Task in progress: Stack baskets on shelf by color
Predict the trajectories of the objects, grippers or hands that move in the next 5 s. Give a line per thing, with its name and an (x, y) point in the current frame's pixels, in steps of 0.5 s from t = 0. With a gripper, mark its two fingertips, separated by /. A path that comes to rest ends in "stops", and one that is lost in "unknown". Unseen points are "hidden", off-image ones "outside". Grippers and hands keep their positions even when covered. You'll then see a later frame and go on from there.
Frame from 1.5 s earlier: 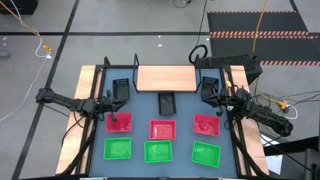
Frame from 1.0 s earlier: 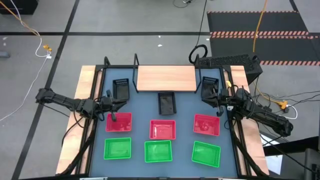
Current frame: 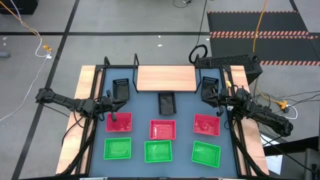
robot's left gripper: (127, 102)/(127, 103) (127, 102)/(127, 103) (126, 99)/(126, 100) (125, 96)/(125, 98) (125, 96)/(125, 97) (126, 97)/(126, 99) (121, 91)/(121, 92) (126, 92)/(126, 94) (130, 83)/(131, 84) (140, 82)/(141, 84) (146, 83)/(147, 84)
robot's right gripper: (201, 100)/(201, 100) (202, 99)/(202, 99) (204, 98)/(204, 98) (209, 90)/(209, 90) (203, 85)/(203, 85) (197, 78)/(199, 75) (197, 78)/(201, 71) (202, 91)/(205, 84) (196, 100)/(199, 94) (187, 112)/(188, 106) (176, 118)/(177, 111)

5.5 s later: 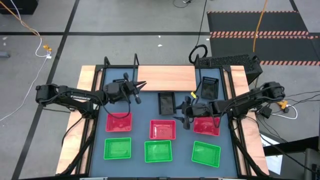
black plastic basket: (210, 88) (210, 88) (210, 88) (210, 88) (210, 88) (210, 88) (210, 88) (211, 89) (212, 78) (213, 61) (184, 67)
robot's left gripper: (146, 82)/(146, 83) (145, 81)/(146, 82) (148, 82)/(148, 83) (144, 73)/(145, 74) (145, 71)/(145, 72) (145, 70)/(145, 71) (145, 59)/(145, 60) (156, 62)/(157, 64) (154, 66)/(155, 67) (151, 68)/(152, 69) (150, 68)/(151, 70)
robot's right gripper: (173, 117)/(173, 109) (177, 110)/(178, 103) (177, 97)/(180, 90) (185, 98)/(188, 93) (206, 98)/(211, 96) (203, 98)/(207, 93) (203, 99)/(205, 96) (205, 95)/(205, 95) (211, 92)/(211, 92) (204, 70)/(204, 70) (178, 80)/(178, 80)

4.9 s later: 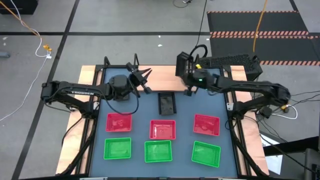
black plastic basket: (184, 65) (182, 73) (188, 75) stops
robot's left gripper: (151, 68)/(152, 69) (149, 68)/(149, 69) (150, 73)/(151, 74) (150, 74)/(151, 75) (149, 77)/(150, 79) (146, 80)/(147, 81) (146, 80)/(147, 82) (148, 78)/(148, 80) (149, 76)/(149, 77) stops
robot's right gripper: (180, 77)/(180, 77) (179, 83)/(179, 83) (183, 85)/(184, 84) (182, 85)/(182, 83) (182, 82)/(183, 78) (205, 98)/(205, 94) (219, 121)/(218, 120) (221, 126)/(219, 124) (223, 124)/(217, 120) (216, 128)/(214, 126) (207, 133)/(207, 133)

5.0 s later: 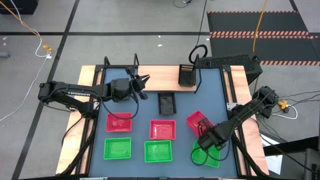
red plastic basket: (201, 125) (193, 121) (173, 107) (163, 85) (166, 74) (169, 75) stops
robot's left gripper: (149, 75)/(150, 76) (139, 65)/(140, 66) (124, 59)/(125, 59) (122, 57)/(124, 58) (120, 58)/(121, 58) (120, 58)/(121, 59) (120, 58)/(121, 59) (120, 58)/(121, 59) (136, 66)/(137, 67) (156, 83)/(156, 84) (160, 86)/(160, 88)
robot's right gripper: (207, 133)/(207, 133) (197, 134)/(197, 134) (179, 129)/(179, 129) (159, 94)/(159, 94) (165, 84)/(165, 84) (166, 86)/(166, 86) (169, 85)/(169, 84) (168, 86)/(168, 85) (167, 97)/(167, 95) (169, 114)/(168, 112) (179, 100)/(180, 98)

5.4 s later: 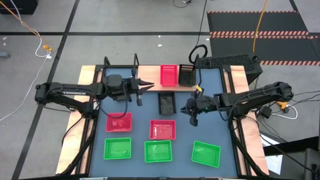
robot's left gripper: (154, 84)/(154, 86) (149, 85)/(149, 86) (151, 74)/(152, 76) (150, 72)/(150, 73) (149, 71)/(149, 72) (143, 70)/(144, 71) (139, 71)/(139, 73) (134, 73)/(135, 74) (135, 73)/(135, 75) stops
robot's right gripper: (181, 112)/(181, 110) (189, 124)/(189, 123) (197, 135)/(198, 134) (191, 144)/(193, 144) (192, 154)/(194, 154) (185, 154)/(186, 153) (189, 149)/(189, 149) (195, 148)/(195, 148) (195, 150)/(197, 150) (191, 150)/(197, 148) (187, 146)/(191, 145)

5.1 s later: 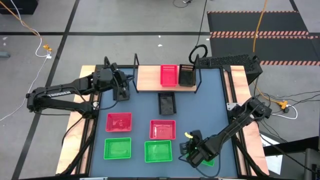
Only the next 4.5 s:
green plastic basket: (203, 153) (209, 142) (202, 118) (185, 98) (166, 85) (150, 75) stops
robot's left gripper: (134, 76)/(134, 77) (133, 78)/(133, 79) (132, 89)/(133, 90) (132, 91)/(132, 92) (127, 95)/(128, 96) (126, 95)/(127, 96) (125, 93)/(126, 94) (125, 93)/(126, 94) (123, 94)/(123, 95) (141, 95)/(141, 96)
robot's right gripper: (187, 146)/(191, 145) (199, 142)/(199, 142) (193, 127)/(193, 127) (159, 100)/(159, 100) (145, 87)/(145, 87) (142, 86)/(142, 86) (144, 86)/(144, 86) (145, 85)/(145, 83) (154, 94)/(154, 92) (158, 127)/(159, 126)

